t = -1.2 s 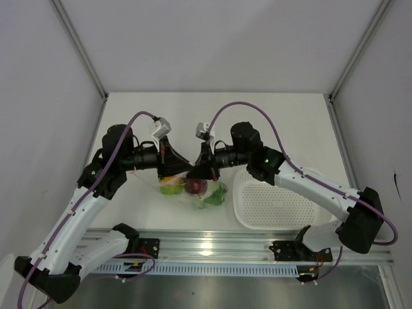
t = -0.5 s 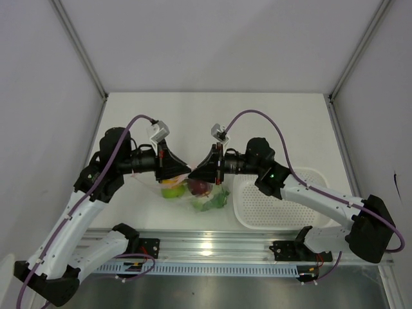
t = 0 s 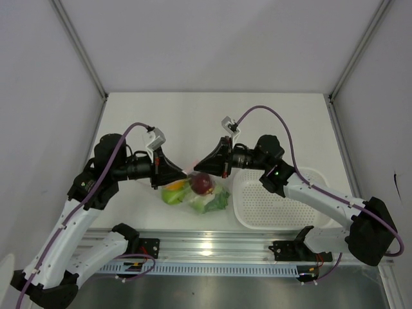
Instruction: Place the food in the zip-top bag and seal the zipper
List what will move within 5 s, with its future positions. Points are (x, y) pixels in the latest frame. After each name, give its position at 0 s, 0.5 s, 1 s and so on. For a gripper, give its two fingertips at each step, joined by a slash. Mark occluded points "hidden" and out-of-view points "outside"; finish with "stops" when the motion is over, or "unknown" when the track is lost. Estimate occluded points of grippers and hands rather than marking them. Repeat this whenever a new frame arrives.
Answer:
clear zip-top bag: (188, 189) (179, 192) (179, 196) (178, 199) (176, 192) (164, 196) (165, 200) (171, 207) (170, 207) (172, 200) (178, 189)
green apple: (173, 194) (167, 204) (165, 204) (162, 204) (169, 208) (158, 214) (158, 218) (163, 221) (161, 218) (164, 211) (168, 199)
orange-yellow mango: (174, 183) (167, 191) (168, 192) (169, 193) (170, 189) (158, 194) (161, 199) (166, 201) (164, 200) (167, 192) (172, 180)
dark red apple: (202, 183) (194, 185) (194, 189) (195, 193) (188, 175) (176, 179) (180, 184) (190, 191) (187, 191) (189, 183) (195, 174)
green and white lettuce: (209, 198) (200, 198) (198, 203) (196, 207) (191, 196) (179, 202) (181, 208) (189, 216) (187, 214) (188, 208) (192, 200)
robot's left gripper: (186, 175)/(186, 175) (175, 177)/(175, 177) (180, 178)/(180, 178) (180, 179)/(180, 179) (173, 170)/(173, 170) (160, 174)/(160, 174) (166, 182)/(166, 182) (172, 183)/(172, 183) (172, 184)/(172, 184) (170, 177)/(170, 177) (161, 174)/(161, 174)
robot's right gripper: (194, 166)/(194, 166) (193, 169)/(193, 168) (185, 180)/(184, 176) (184, 183)/(184, 183) (193, 158)/(193, 158) (208, 143)/(208, 143) (193, 162)/(196, 146) (185, 182)/(182, 165) (175, 186)/(175, 186) (184, 166)/(184, 166) (201, 149)/(201, 149)

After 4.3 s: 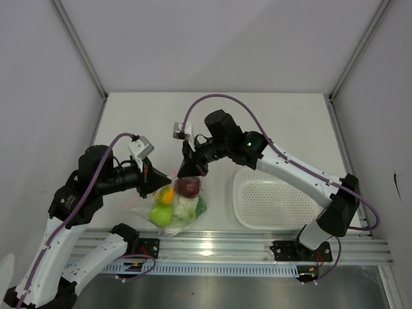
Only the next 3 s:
clear zip-top bag: (171, 204) (176, 192) (181, 181) (183, 169) (185, 157) (185, 151) (185, 151)
green apple: (162, 214) (167, 203) (171, 191) (171, 175) (171, 154) (171, 144) (171, 144)
orange-yellow mango: (165, 196) (170, 184) (176, 171) (178, 156) (180, 141) (182, 134) (182, 134)
dark red apple: (187, 186) (193, 177) (199, 168) (200, 157) (200, 146) (200, 140) (200, 140)
green and white lettuce: (187, 211) (191, 203) (194, 194) (193, 185) (190, 173) (189, 167) (189, 167)
robot's left gripper: (171, 179)/(171, 179) (165, 174)/(165, 174) (150, 170)/(150, 170) (125, 156)/(150, 160) (132, 155)/(155, 160) (146, 167)/(165, 174) (153, 170)/(170, 176)
robot's right gripper: (179, 174)/(179, 174) (197, 152)/(197, 152) (201, 146)/(201, 146) (196, 145)/(196, 145) (196, 121)/(196, 121) (191, 116)/(207, 111) (216, 119)/(239, 114)

